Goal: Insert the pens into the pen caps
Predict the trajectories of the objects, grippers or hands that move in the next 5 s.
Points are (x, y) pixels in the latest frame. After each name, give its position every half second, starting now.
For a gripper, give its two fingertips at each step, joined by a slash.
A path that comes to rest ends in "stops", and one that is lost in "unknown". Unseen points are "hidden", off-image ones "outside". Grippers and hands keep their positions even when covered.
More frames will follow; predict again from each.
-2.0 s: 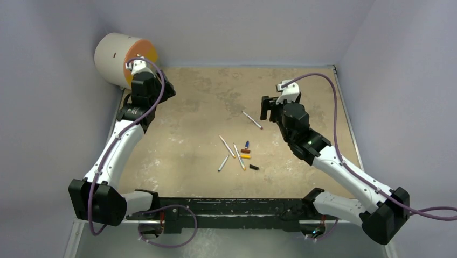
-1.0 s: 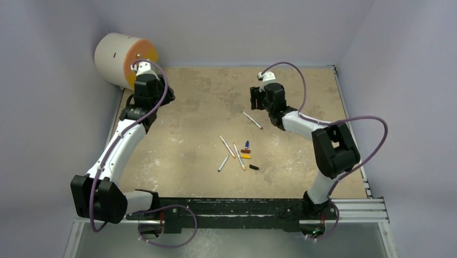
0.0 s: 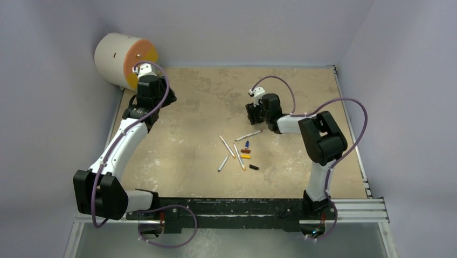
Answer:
white pen with dark tip: (248, 135) (253, 145) (253, 148) (253, 148) (253, 148) (253, 148) (253, 148) (255, 145) (250, 136) (239, 101) (231, 85)
robot's left gripper: (164, 97)/(173, 93) (164, 96)/(173, 93) (168, 98)/(176, 95) (169, 100)/(177, 97) (171, 101)/(178, 98) (171, 100)/(178, 97) (171, 101)/(178, 99) (171, 100)/(178, 98) (174, 100)/(181, 97) (200, 88)/(204, 85) (224, 86)/(224, 90)
robot's right gripper: (248, 117)/(257, 112) (252, 108)/(260, 105) (246, 132)/(258, 127) (252, 140)/(263, 136) (252, 144)/(263, 140) (250, 145)/(261, 140) (249, 146)/(261, 141) (251, 145)/(258, 142) (248, 134)/(248, 134) (239, 87)/(239, 87) (231, 81)/(231, 81)

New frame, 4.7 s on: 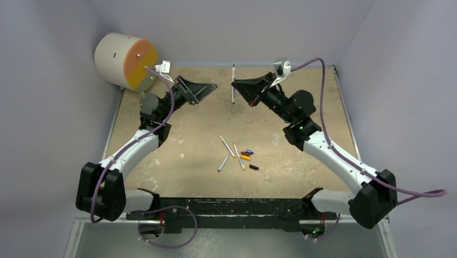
white pen with dark tip: (233, 84) (230, 86) (229, 88) (231, 91) (232, 91) (232, 92) (223, 93) (210, 96) stops
robot's left gripper: (214, 85)/(216, 85) (227, 88)/(229, 93) (236, 96)/(236, 97) (236, 101)/(237, 102) (233, 99)/(236, 102) (235, 91)/(236, 93) (232, 92)/(232, 93) (211, 98)/(213, 98) stops
robot's right gripper: (234, 81)/(234, 81) (229, 82)/(229, 82) (228, 85)/(228, 84) (229, 84)/(230, 83) (229, 84)/(230, 84) (229, 84)/(229, 84) (238, 88)/(245, 80) (252, 123)/(252, 123) (257, 162)/(257, 162) (256, 165)/(256, 165) (256, 167)/(256, 167)

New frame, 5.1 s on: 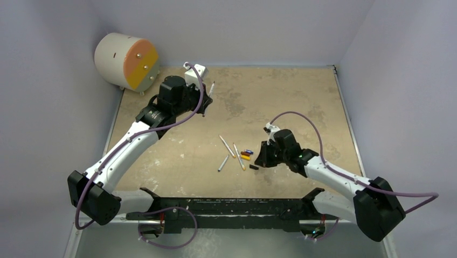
white pen with dark tip: (208, 99) (208, 99) (208, 100) (208, 100) (208, 100) (209, 100) (220, 102) (229, 105) (237, 109) stops
black pen cap: (254, 167) hidden hidden hidden (251, 170) hidden (246, 95) (246, 86) (245, 75) (243, 78) (242, 81)
robot's left gripper: (210, 99)/(212, 100) (210, 100)/(211, 100) (209, 100)/(211, 101) (209, 101)/(211, 102) (209, 101)/(211, 102) (210, 101)/(211, 102) (223, 106)/(224, 106) (237, 107)/(237, 108) (241, 110)/(242, 111) stops
robot's right gripper: (255, 162)/(256, 162) (250, 158)/(259, 155) (246, 168)/(254, 164) (248, 167)/(255, 164) (248, 167)/(250, 166) (246, 163)/(247, 163) (248, 102)/(248, 102) (251, 72)/(251, 72) (248, 69)/(249, 69) (245, 73)/(245, 73) (244, 76)/(244, 76)

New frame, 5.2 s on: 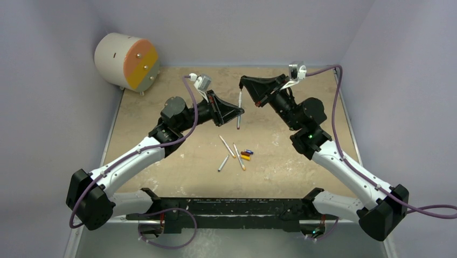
white pen with dark tip: (239, 109) (239, 109) (236, 107) (235, 110) (237, 115) (237, 116) (239, 116) stops
black pen cap: (241, 83) (240, 88) (238, 91) (238, 96) (240, 101) (241, 103) (244, 103) (248, 103) stops
robot's left gripper: (243, 109)/(244, 110) (242, 109)/(243, 110) (237, 107)/(238, 108) (237, 110)/(238, 111) (239, 114)/(240, 115) (239, 114)/(240, 115) (244, 117)/(244, 118) stops
robot's right gripper: (244, 77)/(244, 77) (242, 84)/(242, 84) (238, 88)/(238, 88) (238, 94)/(238, 94) (240, 100)/(240, 100) (240, 101)/(240, 101) (248, 102)/(248, 102) (244, 105)/(249, 98) (247, 104)/(247, 104) (242, 107)/(242, 107) (240, 108)/(240, 108)

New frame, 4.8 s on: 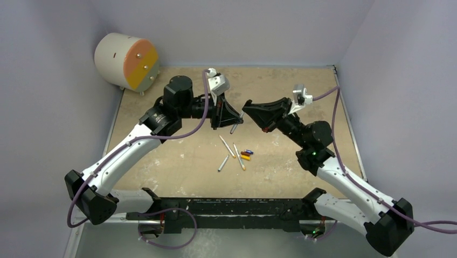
white pen with dark tip: (239, 118) (242, 119) (241, 117) (240, 116) (241, 113) (241, 114) (241, 115) (242, 114) (244, 116) (237, 113) (200, 121)
robot's left gripper: (244, 118)/(244, 119) (245, 120)/(245, 121) (245, 119)/(245, 121) (244, 115)/(244, 117) (245, 114)/(245, 116) (245, 116)/(245, 117) (245, 115)/(245, 116) (247, 113)/(247, 115) (250, 118)/(250, 120) (241, 113)/(242, 115) (198, 120)/(200, 120)
robot's right gripper: (241, 109)/(241, 109) (242, 110)/(243, 110) (245, 117)/(250, 110) (256, 114)/(256, 114) (246, 104)/(254, 92) (241, 97)/(242, 96) (239, 101)/(239, 100) (241, 101)/(241, 100) (245, 104)/(246, 102) (257, 117)/(265, 108) (267, 114)/(277, 110)

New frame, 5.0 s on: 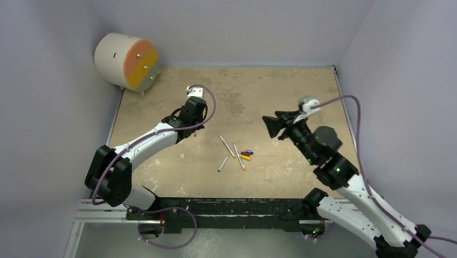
white pen with dark tip: (196, 122) (189, 127) (194, 133) (200, 137) (201, 137) (198, 136) (194, 135) stops
robot's left gripper: (196, 120)/(197, 121) (187, 125)/(189, 125) (185, 128)/(192, 127) (196, 116)/(202, 116) (205, 127)/(209, 127) (213, 125)/(214, 126) (205, 125)/(206, 125) (207, 124)/(208, 124) (205, 108)/(213, 108) stops
robot's right gripper: (263, 116)/(274, 111) (246, 125)/(256, 120) (242, 128)/(252, 123) (243, 136)/(243, 136) (241, 135)/(243, 134) (242, 134)/(243, 134) (242, 134)/(243, 133) (237, 141)/(242, 137) (230, 149)/(236, 144) (230, 152)/(235, 149) (231, 151)/(237, 148)

